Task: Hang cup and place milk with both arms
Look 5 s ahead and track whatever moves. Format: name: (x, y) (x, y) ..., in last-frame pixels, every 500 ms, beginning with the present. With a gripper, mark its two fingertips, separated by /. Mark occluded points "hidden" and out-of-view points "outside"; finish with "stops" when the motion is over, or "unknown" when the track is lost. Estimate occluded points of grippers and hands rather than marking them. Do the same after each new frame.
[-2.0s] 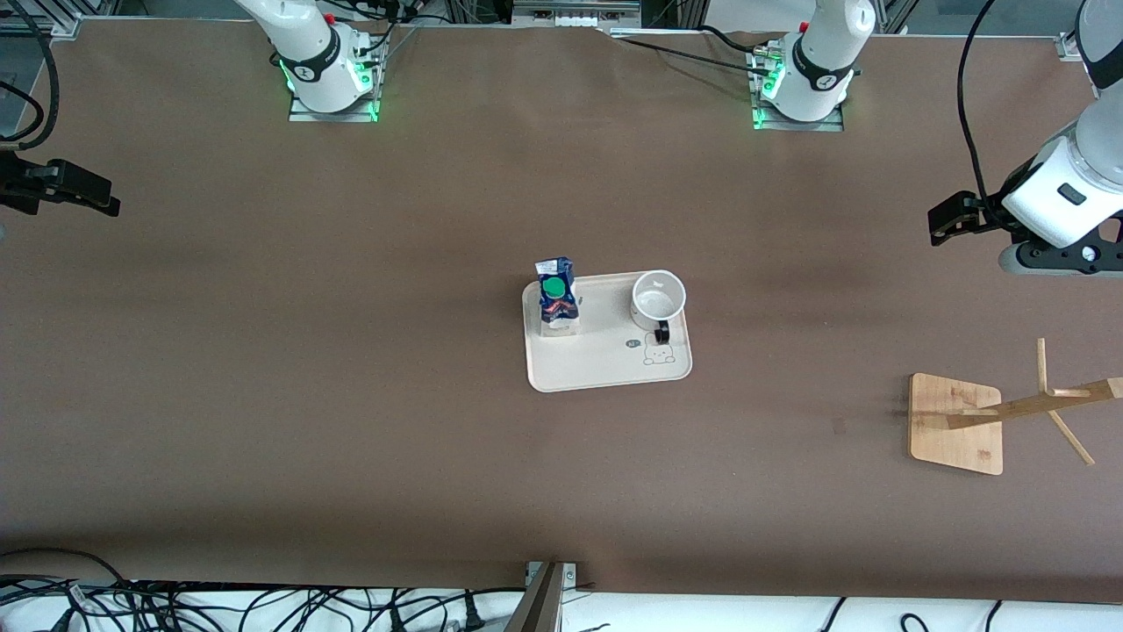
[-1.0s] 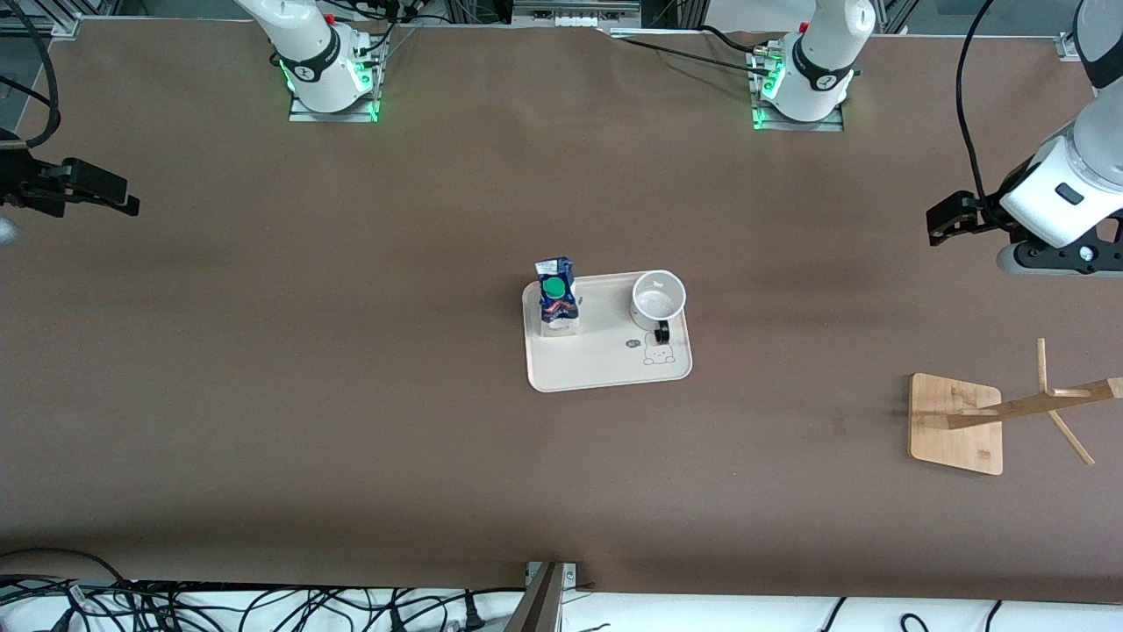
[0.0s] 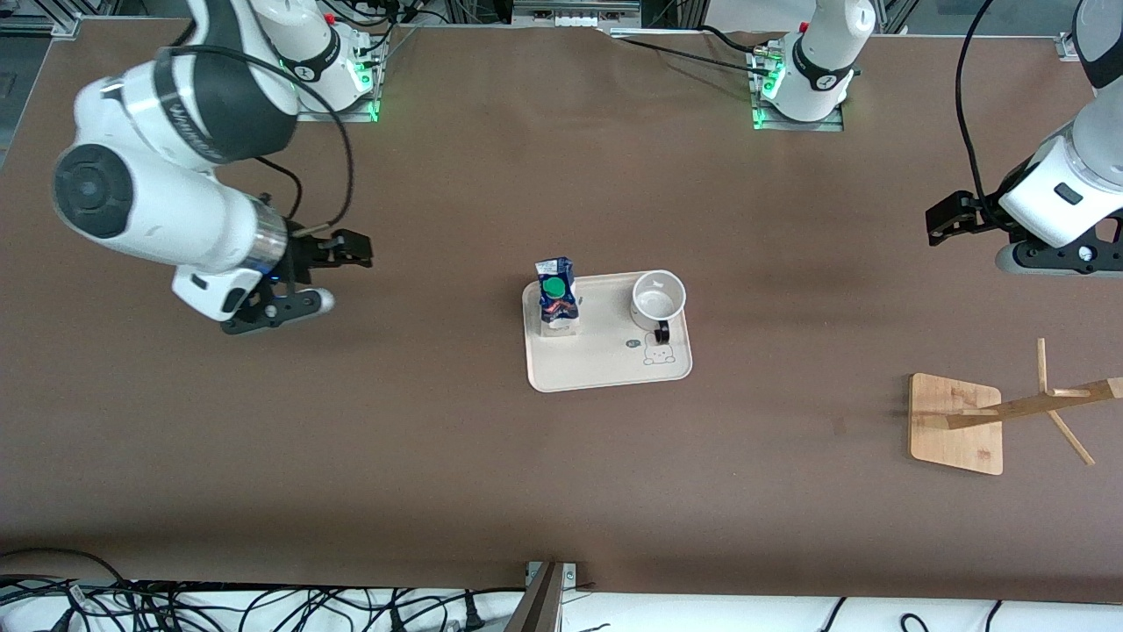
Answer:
robot's left gripper: (934, 239)/(1008, 241) (933, 239)/(1008, 241) (934, 239)/(1008, 241) (934, 239)/(1008, 241) (934, 241)/(1008, 243) (934, 245)/(1008, 247) (934, 254)/(1007, 256) (922, 263)/(992, 266) (911, 264)/(979, 269) (892, 263)/(958, 269) (786, 260)/(845, 266)
robot's right gripper: (306, 277)/(363, 262) (403, 277)/(460, 269) (464, 289)/(520, 284) (501, 291)/(556, 286) (523, 289)/(577, 285) (527, 289)/(580, 285) (525, 291)/(577, 287) (525, 290)/(573, 287) (536, 292)/(565, 290) stops

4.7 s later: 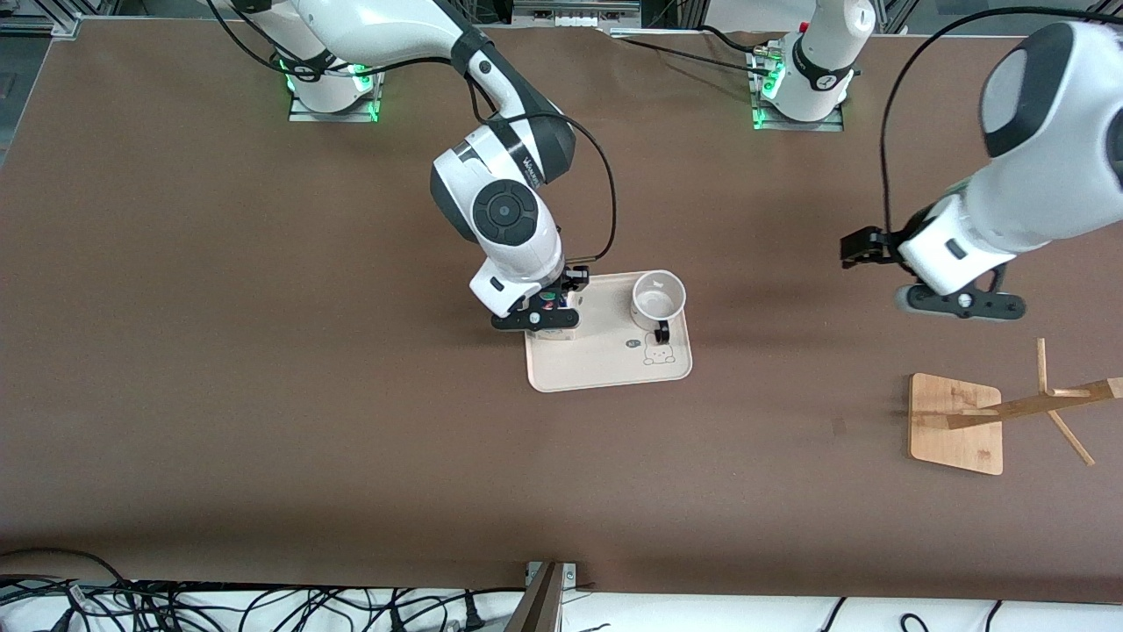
blue and white milk carton: (556, 297) (553, 303) (450, 294) (343, 283) (282, 275) (265, 274) (281, 285) stops
white smiley mug: (658, 302) (658, 302) hidden hidden hidden hidden hidden hidden (851, 323) (930, 323) (975, 315)
robot's left gripper: (844, 262)/(907, 268) (760, 274)/(815, 280) (693, 294)/(744, 296) (619, 295)/(667, 291) (609, 294)/(653, 289) (623, 304)/(646, 301) (640, 310)/(644, 309) (728, 325)/(731, 324) (836, 320)/(840, 319) (921, 325)/(925, 324) (967, 310)/(971, 309)
robot's right gripper: (537, 293)/(562, 292) (534, 288)/(561, 287) (427, 289)/(456, 288) (300, 278)/(327, 273) (228, 257)/(254, 252) (227, 261)/(254, 256) (254, 277)/(279, 273) (263, 277)/(289, 273) (242, 277)/(292, 268) (212, 264)/(266, 255) (174, 264)/(234, 254)

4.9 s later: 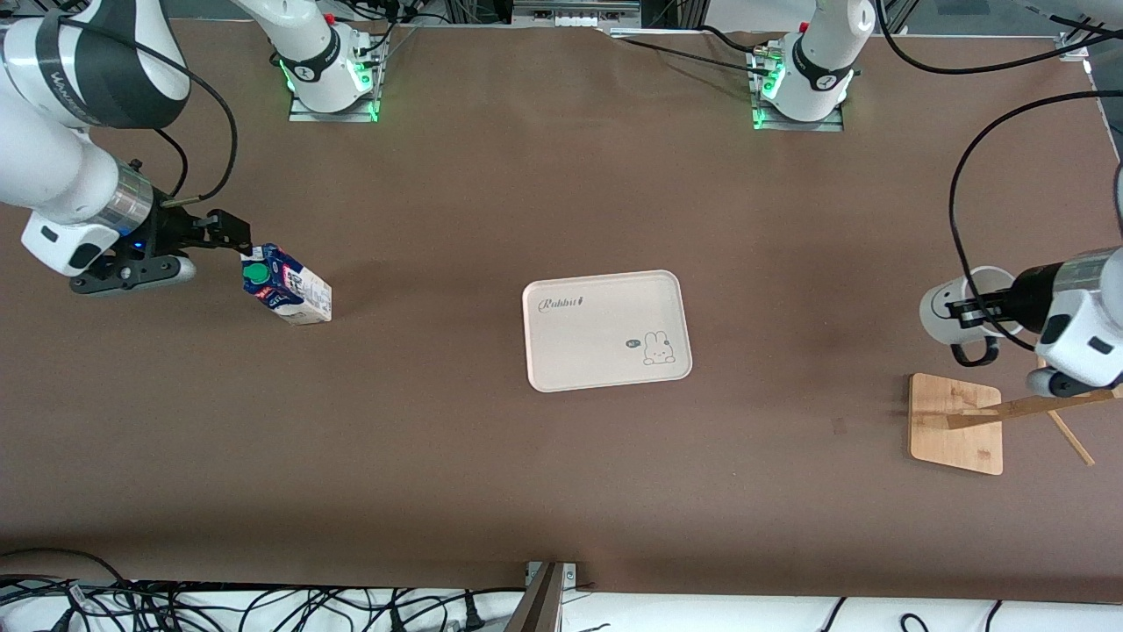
white smiley mug: (969, 311) (997, 328) (1023, 344) (1029, 348) (1048, 348) (1048, 416) (1038, 417) (1028, 406) (1028, 406) (1027, 390) (1027, 394)
robot's left gripper: (953, 310)/(958, 309) (991, 319)/(995, 317) (1004, 343)/(1009, 342) (1012, 346)/(1016, 344) (1032, 344)/(1036, 343) (1025, 347)/(1048, 343) (993, 348)/(1054, 341) (939, 301)/(1003, 304) (902, 265)/(967, 267) (897, 240)/(962, 237) (909, 238)/(973, 230)
robot's right gripper: (187, 262)/(246, 251) (96, 265)/(162, 261) (29, 222)/(105, 221) (9, 182)/(85, 184) (17, 180)/(93, 180) (24, 185)/(98, 185) (30, 188)/(105, 187) stops

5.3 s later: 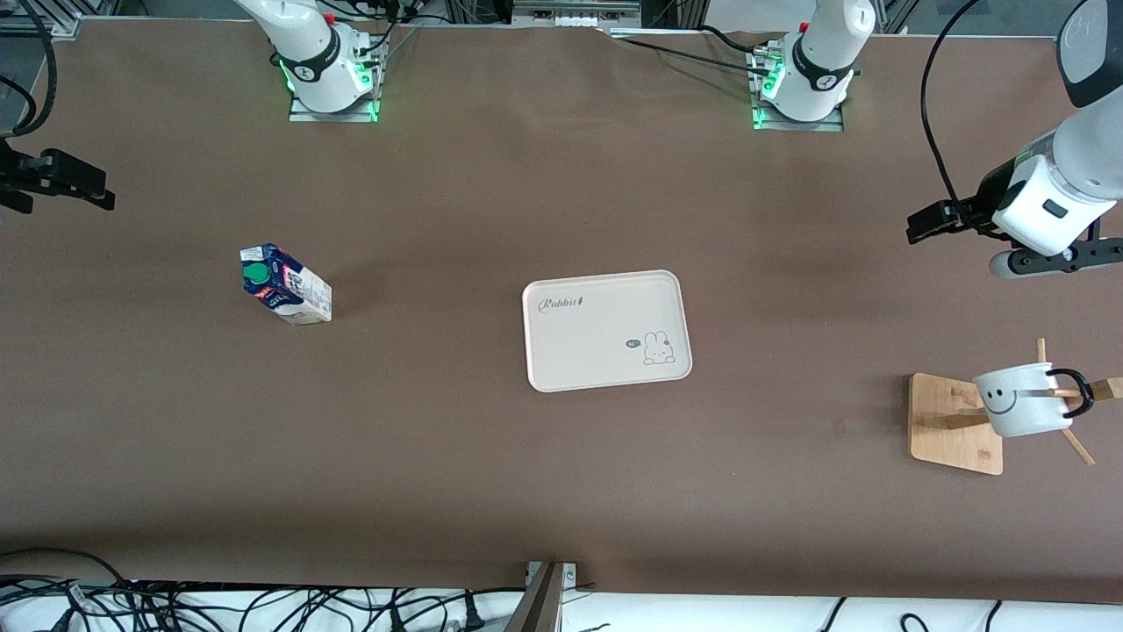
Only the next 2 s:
robot's left gripper: (912, 237)/(975, 229) (926, 247)/(991, 239) (930, 273)/(995, 265) stops

